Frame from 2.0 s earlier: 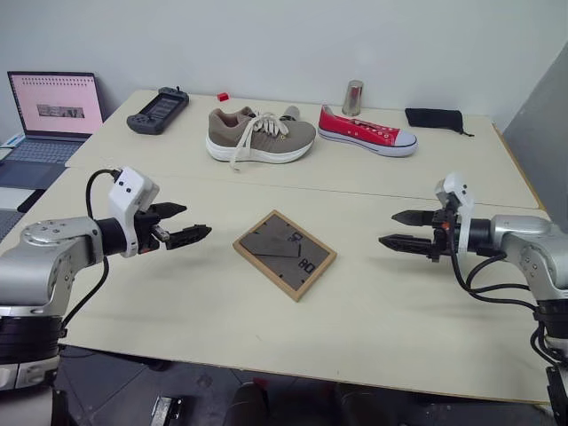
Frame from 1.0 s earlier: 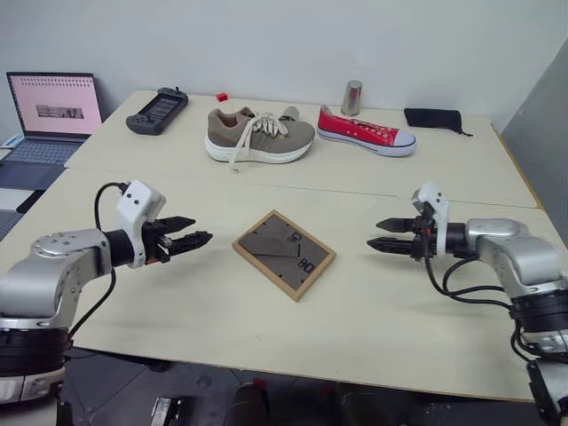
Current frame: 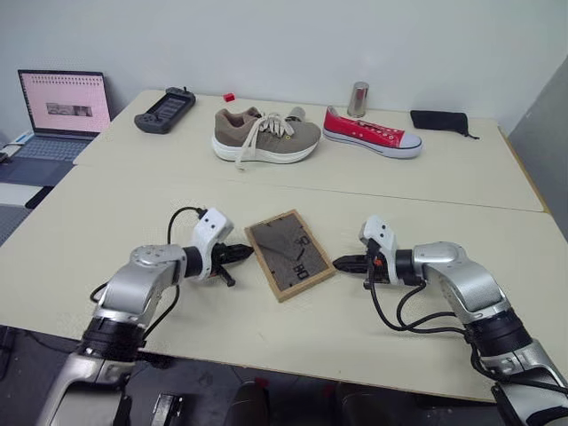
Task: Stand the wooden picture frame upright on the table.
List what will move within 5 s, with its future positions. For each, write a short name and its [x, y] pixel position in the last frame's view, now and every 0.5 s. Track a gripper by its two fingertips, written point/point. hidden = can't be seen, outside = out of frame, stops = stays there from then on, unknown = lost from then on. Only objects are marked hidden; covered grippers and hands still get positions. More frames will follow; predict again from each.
wooden picture frame: [289, 254] [298, 250] [295, 250] [290, 250] [290, 250] [288, 250] [285, 244] [287, 243] [288, 240] [287, 227] [289, 215]
left gripper: [254, 250]/[252, 248] [270, 240]/[269, 237] [260, 237]/[259, 234] [245, 239]/[244, 236] [249, 251]/[246, 252] [264, 257]/[259, 260] [279, 260]/[272, 264] [284, 260]/[278, 264] [286, 255]/[281, 261] [290, 250]/[286, 251] [291, 244]/[288, 243]
right gripper: [332, 264]/[333, 262] [329, 279]/[330, 276] [325, 274]/[326, 272] [339, 264]/[340, 261] [341, 253]/[342, 251] [325, 259]/[325, 257] [309, 260]/[310, 257] [314, 258]/[315, 256] [314, 251]/[315, 248] [317, 236]/[320, 231] [321, 221]/[326, 211]

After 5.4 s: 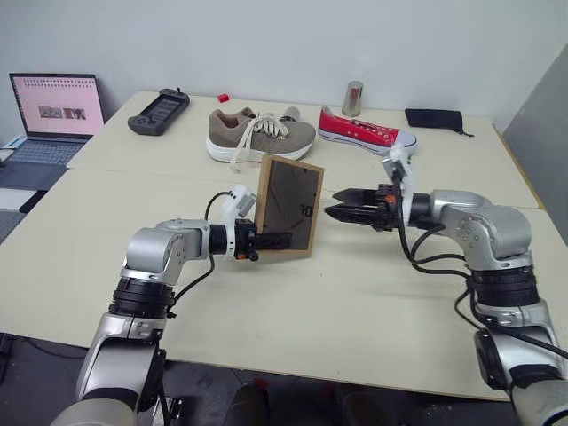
wooden picture frame: [289, 206] [291, 202] [290, 206] [294, 215] [298, 224] [306, 227] [313, 231] [317, 229] [321, 231] [330, 220] [330, 158]
left gripper: [292, 240]/[289, 237] [294, 238]/[291, 235] [294, 242]/[291, 240] [299, 250]/[296, 250] [303, 258]/[301, 260] [313, 260]/[310, 262] [322, 263]/[319, 265] [327, 261]/[323, 264] [322, 248]/[315, 264] [289, 226]/[277, 239] [252, 222]/[225, 211]
right gripper: [324, 209]/[332, 196] [291, 209]/[304, 190] [294, 212]/[308, 189] [322, 224]/[336, 194] [350, 236]/[364, 200] [345, 234]/[349, 197] [334, 231]/[328, 194] [332, 209]/[330, 200] [336, 211]/[335, 203] [340, 210]/[341, 201] [326, 189]/[333, 182]

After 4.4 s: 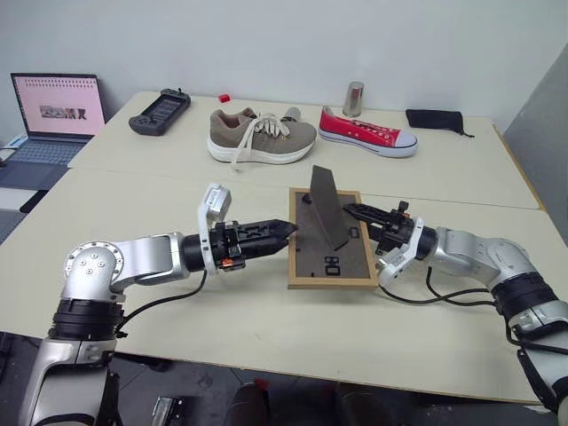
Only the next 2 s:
wooden picture frame: [329, 236] [331, 155] [327, 167] [323, 179] [324, 185]
left gripper: [298, 227]/[290, 246] [251, 222]/[224, 211] [258, 225]/[231, 209] [264, 228]/[239, 207] [266, 226]/[240, 203]
right gripper: [343, 216]/[343, 207] [327, 185]/[333, 178] [325, 205]/[334, 195] [322, 225]/[336, 211] [335, 248]/[347, 226]

